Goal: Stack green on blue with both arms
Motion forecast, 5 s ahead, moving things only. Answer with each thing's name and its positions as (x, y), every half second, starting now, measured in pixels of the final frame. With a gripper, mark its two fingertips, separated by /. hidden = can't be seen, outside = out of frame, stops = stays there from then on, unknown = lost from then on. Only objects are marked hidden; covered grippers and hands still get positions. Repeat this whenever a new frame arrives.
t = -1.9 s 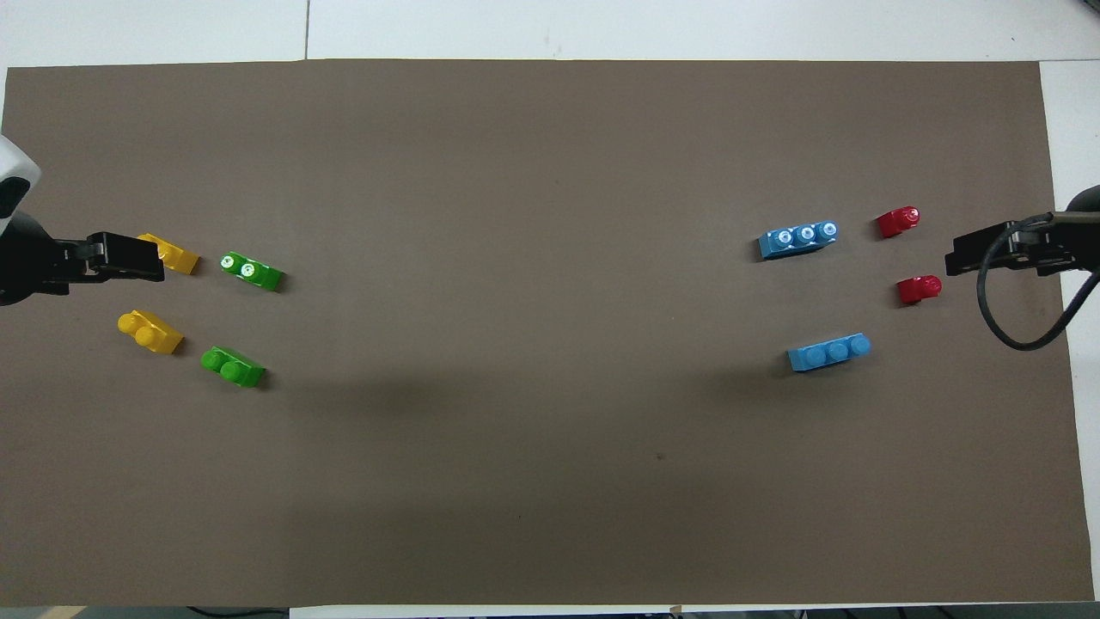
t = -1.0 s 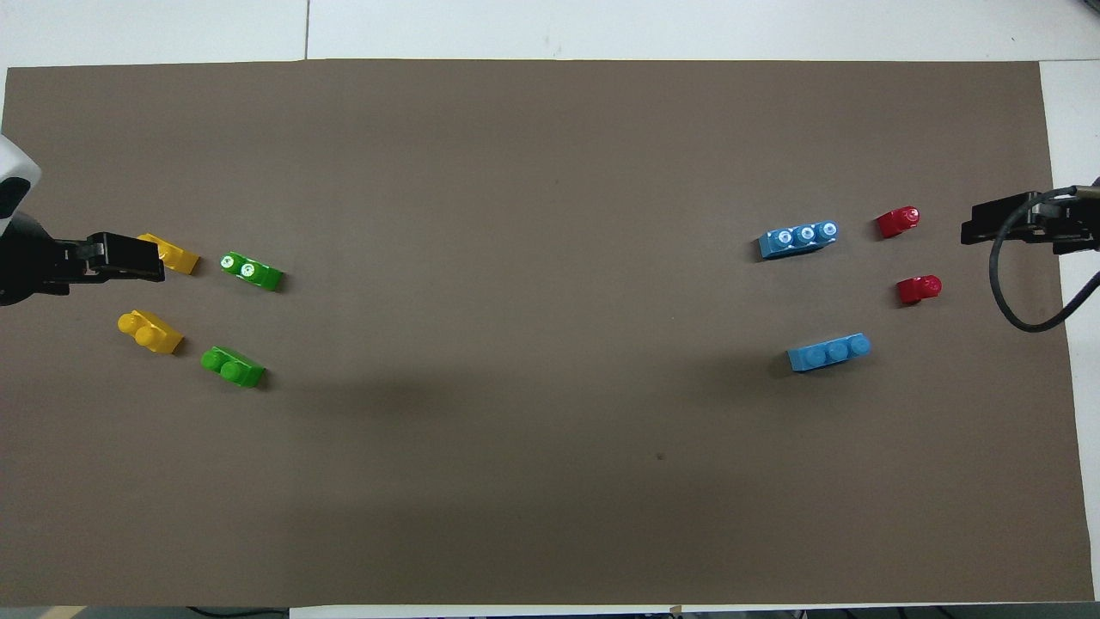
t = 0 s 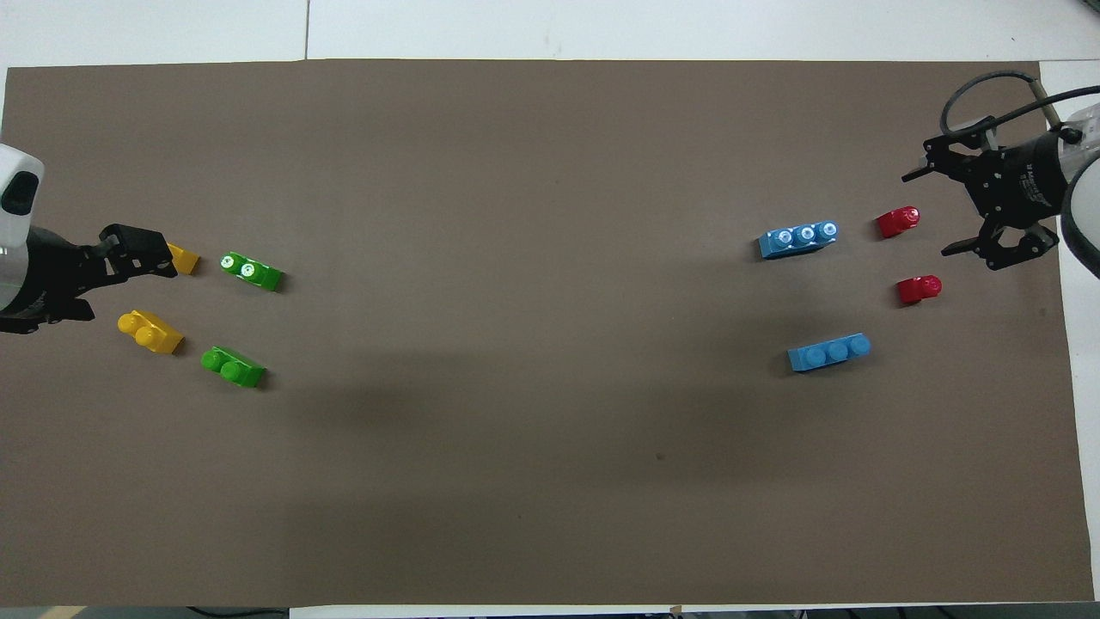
green brick: (251, 272) (251, 272) (251, 272) (251, 272) (251, 272) (251, 271) (249, 263) (246, 243) (302, 222) (389, 242) (408, 242)
long blue brick: (797, 239) (797, 239) (797, 239) (797, 239) (797, 239) (797, 239) (787, 234) (726, 217) (650, 224) (596, 235) (582, 253)
robot's left gripper: (163, 267)/(85, 307) (188, 261)/(135, 320) (216, 232)/(186, 294) (217, 231)/(196, 290) (233, 228)/(218, 286) (237, 234)/(224, 287) (238, 249)/(234, 270) (231, 224)/(226, 247) (288, 207)/(283, 234) (369, 229)/(367, 255) (381, 231)/(380, 258)
robot's right gripper: (946, 245)/(909, 178) (896, 240)/(872, 175) (867, 235)/(847, 173) (844, 239)/(825, 180) (830, 258)/(812, 202) (820, 256)/(807, 212) (809, 242)/(803, 221) (728, 227)/(723, 205) (665, 234)/(661, 211) (615, 246)/(613, 223) (593, 269)/(592, 247)

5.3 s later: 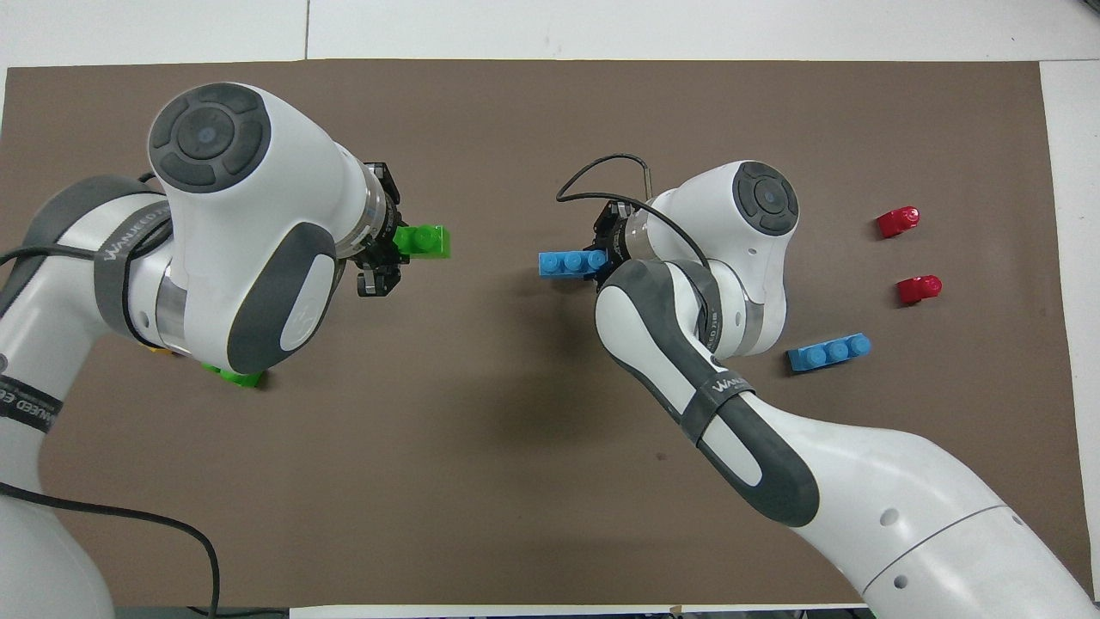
green brick: (421, 242) (460, 251) (495, 263) (526, 268) (547, 275) (562, 280) (566, 279) (567, 279) hidden (566, 280) (564, 278)
robot's left gripper: (398, 228)/(399, 255) (437, 237)/(437, 263) (475, 249)/(477, 274) (514, 258)/(515, 282) (526, 263)/(527, 287) (542, 270)/(543, 294) (546, 261)/(546, 284) (549, 268)/(548, 291) (546, 260)/(543, 297) (505, 226)/(502, 293) (404, 191)/(397, 264)
robot's right gripper: (591, 274)/(590, 251) (592, 278)/(591, 256) (594, 283)/(593, 261) (590, 291)/(590, 269) (593, 291)/(593, 269) (594, 292)/(594, 270) (595, 291)/(595, 269) (593, 294)/(593, 272) stops

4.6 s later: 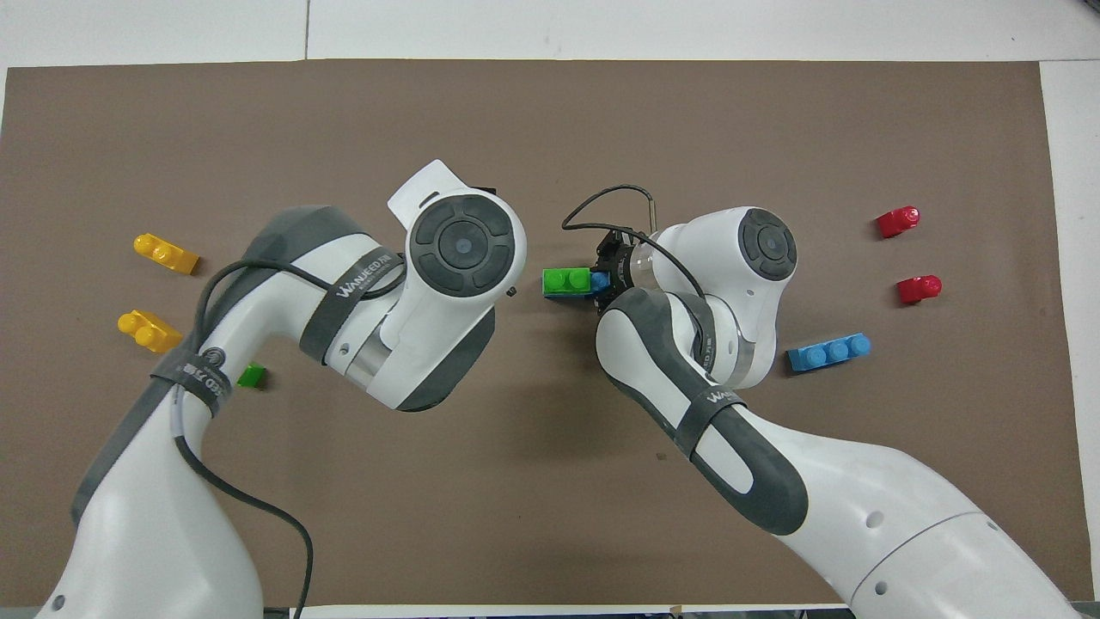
robot's left gripper: (484, 219)/(481, 288) (374, 181)/(367, 255) (278, 176)/(252, 243) (211, 193)/(150, 236) (171, 225)/(91, 243) (154, 255)/(65, 271) (151, 261)/(60, 277) (153, 264)/(62, 278) (149, 295)/(56, 309) (151, 295)/(59, 309) (157, 291)/(69, 307)
robot's right gripper: (591, 294)/(591, 272) (599, 302)/(599, 252) (616, 291)/(617, 237) (647, 283)/(641, 228) (720, 257)/(694, 199) (835, 235)/(781, 189) (972, 240)/(891, 217) (1044, 254)/(952, 245) (1063, 261)/(971, 253) (1074, 263)/(980, 256) (1075, 270)/(981, 265)

